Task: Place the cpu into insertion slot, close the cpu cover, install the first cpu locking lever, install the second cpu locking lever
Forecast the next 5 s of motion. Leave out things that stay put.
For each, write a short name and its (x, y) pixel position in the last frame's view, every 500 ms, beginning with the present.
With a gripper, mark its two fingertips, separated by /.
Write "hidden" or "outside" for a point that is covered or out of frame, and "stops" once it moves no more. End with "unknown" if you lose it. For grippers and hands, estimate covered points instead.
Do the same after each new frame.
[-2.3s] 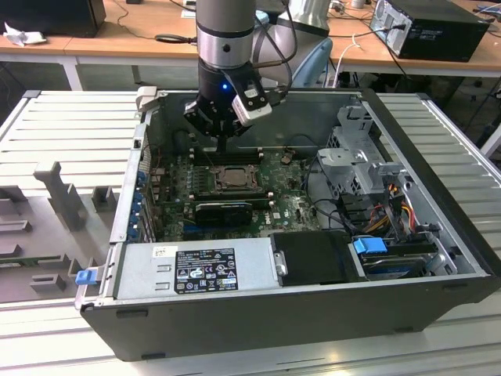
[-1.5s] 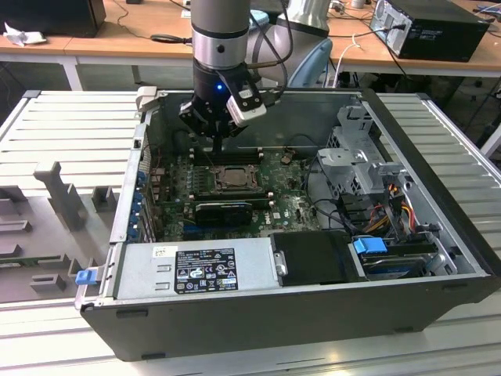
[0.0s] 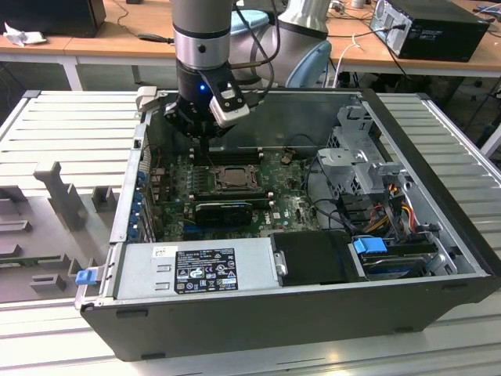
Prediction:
gripper: (205, 154)/(204, 154) (201, 154)/(201, 154) (196, 155)/(196, 155) (191, 155)/(191, 155) (191, 155)/(190, 155) (191, 152)/(190, 152) (193, 151)/(192, 151) (194, 150)/(193, 150) (198, 150)/(197, 150) (200, 150)/(200, 150) (203, 150)/(202, 150)

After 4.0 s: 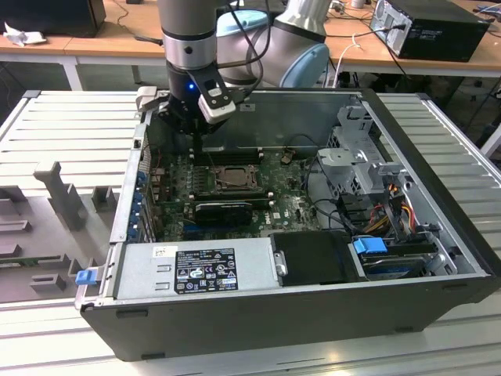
metal cpu locking lever: (211, 159) (212, 159) (213, 159) (213, 158) (214, 158) (215, 158) (215, 158) (216, 158) (222, 158) (231, 159) (231, 159)
gripper: (198, 150)/(197, 150) (200, 150)/(200, 150) (203, 150)/(202, 150) (205, 150)/(204, 150) (206, 150)/(206, 150) (208, 150)/(208, 150) (210, 150)/(210, 150) (211, 150)/(211, 150) (213, 150)/(212, 150) (215, 150)/(215, 150) (218, 151)/(217, 151)

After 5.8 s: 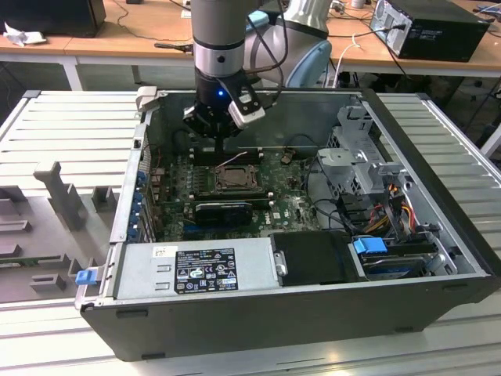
gripper: (218, 152)/(218, 152) (227, 156)/(227, 156) (229, 157)/(228, 157) (230, 157)/(229, 157) (233, 157)/(233, 157) (235, 157)/(234, 157) (239, 158)/(238, 158) (240, 159)/(240, 159) (241, 160)/(240, 160) stops

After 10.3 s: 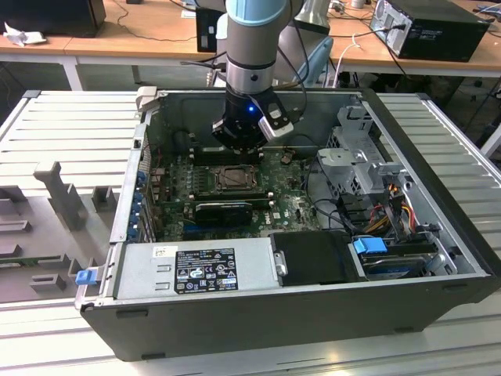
gripper: (243, 163)/(242, 163) (243, 163)/(242, 163) (243, 165)/(243, 165) (243, 165)/(243, 165) (243, 163)/(243, 163) (244, 169)/(244, 169) (245, 174)/(245, 174) (245, 173)/(245, 173) (246, 178)/(245, 178) (246, 183)/(246, 183) (243, 184)/(243, 184)

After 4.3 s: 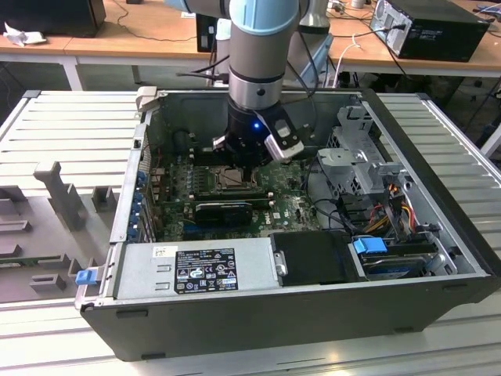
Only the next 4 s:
gripper: (246, 180)/(246, 180) (245, 184)/(245, 184) (238, 185)/(238, 185) (234, 188)/(234, 188) (229, 187)/(228, 187) (226, 188)/(226, 188) (224, 192)/(224, 192) (220, 191)/(220, 191) (216, 189)/(216, 189)

